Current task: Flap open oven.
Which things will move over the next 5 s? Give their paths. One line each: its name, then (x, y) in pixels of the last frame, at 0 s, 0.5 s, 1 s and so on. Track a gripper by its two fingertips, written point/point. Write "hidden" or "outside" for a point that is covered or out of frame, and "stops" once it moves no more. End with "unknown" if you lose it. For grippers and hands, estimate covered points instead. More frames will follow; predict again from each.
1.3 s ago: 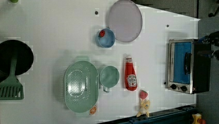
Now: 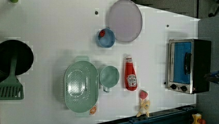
blue oven door with black handle: (181, 63) (181, 63) (181, 63) (181, 63) (181, 63) (181, 63) (180, 63) (178, 63) (172, 63) (166, 63) (163, 62)
robot gripper: (204, 76)/(206, 79) (203, 71)/(205, 73) (199, 66)/(201, 68) (196, 66)/(198, 68) (192, 65)/(194, 67) (189, 64)/(191, 66) (186, 64)/(188, 65) (181, 63)/(183, 65) (170, 63)/(172, 65) (160, 64)/(162, 65) (155, 63)/(158, 65)

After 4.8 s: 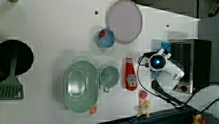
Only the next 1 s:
robot gripper: (156, 64)/(158, 65) (152, 61)/(155, 63) (169, 55)/(171, 59)

